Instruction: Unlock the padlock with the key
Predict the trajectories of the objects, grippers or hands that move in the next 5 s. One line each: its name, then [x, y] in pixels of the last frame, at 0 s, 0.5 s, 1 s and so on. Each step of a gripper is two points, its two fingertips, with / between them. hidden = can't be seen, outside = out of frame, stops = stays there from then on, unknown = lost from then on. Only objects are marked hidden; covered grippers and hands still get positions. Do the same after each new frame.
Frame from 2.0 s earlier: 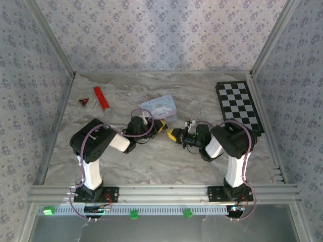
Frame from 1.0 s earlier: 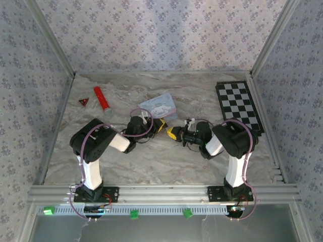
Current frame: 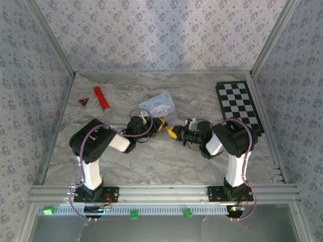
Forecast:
light blue tin box: [158, 108] [158, 108] [158, 108] [158, 108] [158, 109] [159, 109] [160, 109] [161, 114] [160, 119] [158, 122] [157, 123]
small padlock: [165, 125] [165, 124] [165, 124] [165, 124] [165, 124] [166, 125] [166, 125] [165, 128] [159, 133] [154, 136] [153, 138]
small metal key: [167, 129] [167, 129] [167, 128] [167, 128] [167, 128] [168, 128] [167, 128] [166, 131] [161, 136] [154, 139] [153, 142]
robot's left gripper: [164, 123]/[164, 122] [163, 122]/[163, 121] [163, 122]/[163, 121] [163, 122]/[163, 121] [164, 123]/[164, 122] [164, 123]/[164, 122] [165, 123]/[165, 122] [164, 126]/[165, 125] [158, 132]/[159, 131] [151, 134]/[152, 133] [152, 136]/[153, 135]
robot's right gripper: [169, 130]/[169, 130] [168, 129]/[168, 129] [168, 129]/[168, 129] [169, 128]/[169, 129] [170, 128]/[170, 128] [169, 128]/[169, 128] [168, 128]/[168, 128] [168, 129]/[169, 134] [169, 131]/[172, 136] [160, 140]/[167, 135] [156, 153]/[161, 144]

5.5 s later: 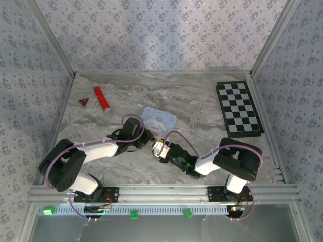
light blue tin box: [158, 123] [159, 123] [159, 123] [159, 123] [159, 123] [159, 122] [160, 120] [161, 117] [162, 117] [164, 116] [165, 116]
small padlock: [154, 138] [154, 138] [154, 138] [154, 138] [154, 138] [155, 137] [156, 135] [160, 132] [163, 130] [164, 127] [165, 126]
small metal key: [154, 142] [154, 142] [154, 142] [154, 142] [155, 142] [156, 141] [158, 138] [161, 136] [164, 134] [164, 131] [164, 130]
robot's left gripper: [152, 136]/[153, 135] [152, 137]/[153, 136] [153, 137]/[154, 136] [153, 137]/[154, 136] [153, 136]/[154, 136] [153, 135]/[154, 134] [154, 135]/[155, 134] [160, 132]/[161, 131] [161, 133]/[165, 131] [153, 131]/[160, 126] [138, 122]/[149, 117]
robot's right gripper: [154, 147]/[158, 141] [154, 146]/[157, 142] [155, 143]/[158, 140] [155, 144]/[157, 142] [156, 143]/[158, 141] [157, 141]/[158, 140] [158, 141]/[158, 140] [163, 139]/[163, 139] [167, 139]/[167, 139] [169, 138]/[169, 138] [170, 138]/[170, 138]

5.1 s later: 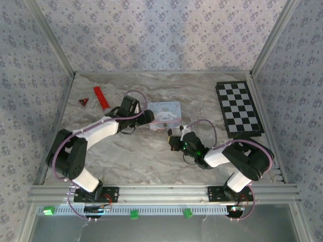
robot's left gripper: [140, 121]/[152, 117] [146, 121]/[156, 117] [147, 121]/[157, 117] [148, 121]/[158, 118] [148, 121]/[158, 117] [148, 121]/[158, 117] [149, 121]/[158, 117] [149, 121]/[158, 117] [149, 122]/[159, 117] [147, 123]/[156, 117] [146, 123]/[155, 117]
robot's right gripper: [170, 138]/[170, 138] [170, 137]/[171, 137] [174, 136]/[177, 136] [169, 128]/[174, 129] [167, 128]/[172, 129] [164, 128]/[168, 128] [163, 128]/[165, 128] [163, 126]/[167, 127] [161, 126]/[166, 127] [162, 127]/[166, 127] [164, 127]/[165, 127]

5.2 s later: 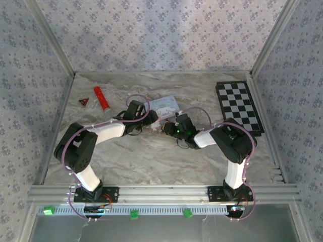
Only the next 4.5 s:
small padlock: [165, 125] [166, 125] [167, 125] [168, 126] [170, 127] [177, 131] [185, 136] [188, 147] [191, 158] hidden
small metal key: [162, 130] [163, 130] [165, 130] [166, 130] [169, 131] [176, 134] [184, 138] [186, 149] [188, 160] hidden
robot's left gripper: [146, 123]/[155, 117] [146, 123]/[155, 117] [146, 123]/[155, 117] [146, 123]/[155, 117] [145, 123]/[155, 117] [139, 122]/[153, 116] [116, 126]/[133, 124] [106, 135]/[124, 133] [105, 136]/[122, 134] [103, 136]/[121, 134]
robot's right gripper: [165, 127]/[166, 128] [168, 127]/[169, 128] [169, 127]/[170, 128] [169, 127]/[170, 128] [172, 129]/[173, 129] [177, 129]/[178, 130] [187, 135]/[188, 135] [190, 150]/[191, 150] [192, 156]/[193, 156] [192, 155]/[197, 156]

